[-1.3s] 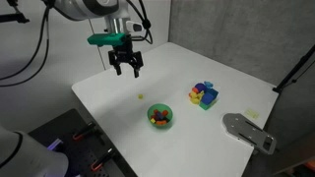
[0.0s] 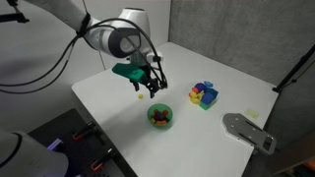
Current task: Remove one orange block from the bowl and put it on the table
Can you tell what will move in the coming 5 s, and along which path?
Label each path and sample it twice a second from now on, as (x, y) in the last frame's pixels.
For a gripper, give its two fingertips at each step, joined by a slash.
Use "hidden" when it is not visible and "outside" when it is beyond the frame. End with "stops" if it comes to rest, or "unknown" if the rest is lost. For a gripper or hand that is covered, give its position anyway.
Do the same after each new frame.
small orange block: (156, 118) (156, 118) (156, 118) (156, 118) hidden (157, 119) (158, 120) (160, 119) (153, 102) (139, 97) (139, 96)
gripper: (152, 98)/(138, 91) (158, 112)/(146, 103) (162, 118)/(151, 110) (163, 122)/(153, 114) (163, 126)/(152, 118) (161, 127)/(151, 120) (159, 127)/(153, 123) (159, 122)/(154, 119) (156, 104)/(150, 102) (141, 98)/(136, 96) (140, 97)/(135, 96)

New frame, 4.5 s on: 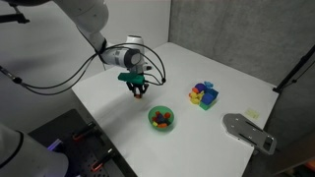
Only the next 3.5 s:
small orange block: (138, 97) (139, 96) (141, 94) (143, 95) (145, 96) stops
gripper: (141, 97)/(136, 96) (141, 97)/(136, 96) (144, 94)/(140, 93) (145, 94)/(140, 93) (147, 92)/(137, 89) (150, 92)/(138, 88) (146, 94)/(135, 88) (142, 78)/(130, 70)

